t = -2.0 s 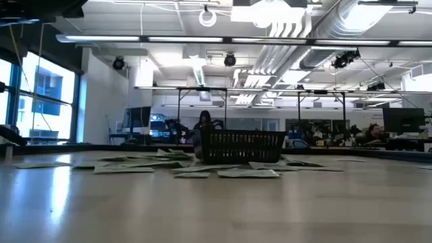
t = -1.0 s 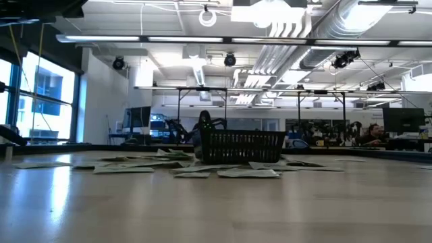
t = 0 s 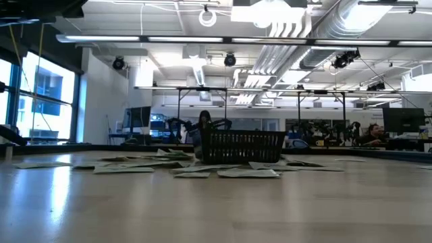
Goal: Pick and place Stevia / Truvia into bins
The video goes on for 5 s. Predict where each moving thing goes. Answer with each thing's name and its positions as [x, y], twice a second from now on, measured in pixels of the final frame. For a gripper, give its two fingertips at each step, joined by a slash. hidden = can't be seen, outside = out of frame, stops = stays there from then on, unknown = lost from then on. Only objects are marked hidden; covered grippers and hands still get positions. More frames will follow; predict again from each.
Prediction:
robot's left gripper: outside outside outside [107, 18]/[104, 8] [111, 29]/[111, 20] [111, 24]/[110, 15] [118, 36]/[118, 28] [122, 43]/[123, 35] [123, 41]/[124, 33] [122, 45]/[123, 37] [122, 48]/[123, 40]
robot's right gripper: outside outside outside outside outside outside outside outside [366, 54]/[370, 65] [335, 116]/[349, 120] [345, 144]/[353, 142]

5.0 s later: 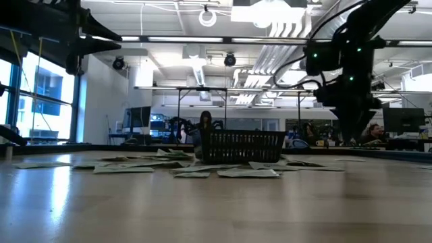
pale green sweetener packet: [350, 160] [350, 160] [350, 160] [341, 158] [285, 110] hidden hidden hidden hidden hidden hidden
robot's left gripper: [122, 48]/[123, 40] [121, 51]/[122, 44] [119, 55]/[122, 48] [119, 58]/[121, 50] [118, 59]/[121, 52] [119, 61]/[121, 54] [118, 62]/[120, 54] [117, 64]/[119, 57] [117, 66]/[119, 59] [116, 66]/[119, 59] [115, 69]/[118, 62]
robot's right gripper: [345, 144]/[353, 142] [356, 162]/[357, 159] [347, 165]/[351, 164] [345, 169]/[347, 168] [276, 115]/[277, 115] [261, 118]/[261, 119] [243, 124]/[243, 127] [246, 117]/[255, 118] [254, 137]/[268, 140] [258, 157]/[268, 157] [255, 159]/[262, 159]

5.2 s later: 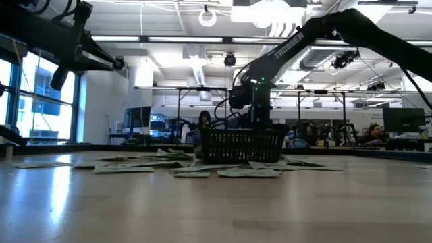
robot's right gripper: [256, 159]/[257, 159] [243, 120]/[243, 121] [235, 118]/[235, 118] [236, 108]/[236, 108] [253, 143]/[253, 144] [260, 119]/[260, 125] [337, 125]/[353, 129] [417, 165]/outside outside [392, 167]/[393, 167] [268, 115]/[268, 115]

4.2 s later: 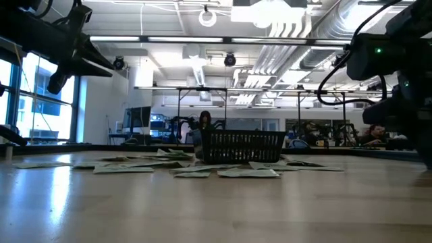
robot's right gripper: outside [325, 139]/[326, 139] [248, 122]/[249, 124] [260, 125]/[266, 128] [401, 147]/[415, 150] outside outside outside outside outside [310, 115]/[311, 116]

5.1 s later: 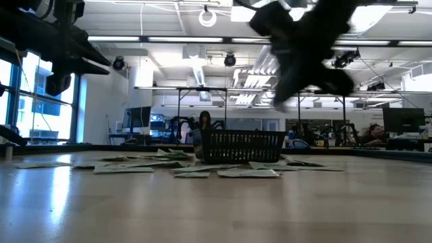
robot's left gripper: [109, 75]/[111, 67] [109, 75]/[111, 67] [116, 67]/[118, 59] [115, 69]/[118, 61] [115, 69]/[118, 62] [115, 69]/[118, 62] [115, 69]/[118, 62] [115, 68]/[117, 61] [114, 72]/[116, 64] stops
robot's right gripper: [273, 104]/[273, 104] [230, 123]/[237, 128] [289, 126]/[304, 126] [292, 158]/[308, 158] [304, 172]/[316, 171] [282, 127]/[283, 128] [244, 120]/[245, 120] [259, 119]/[274, 125] [319, 142]/[333, 144] [309, 165]/[327, 169] [330, 168]/[339, 167]

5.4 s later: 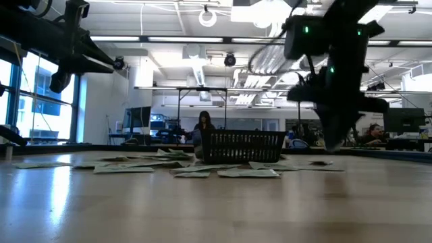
green sweetener packet: [319, 163] [319, 163] [319, 163] [319, 163] [319, 163] [319, 163] [320, 162] [312, 149] [273, 101] hidden hidden
robot's right gripper: [330, 149]/[331, 149] [246, 116]/[247, 117] [246, 113]/[256, 118] [319, 128]/[319, 127] [328, 149]/[320, 146] [315, 157]/[304, 154] [332, 168]/[318, 167] [323, 174]/[321, 173] [249, 94]/[250, 94] [237, 114]/[245, 119] [263, 123]/[274, 123]

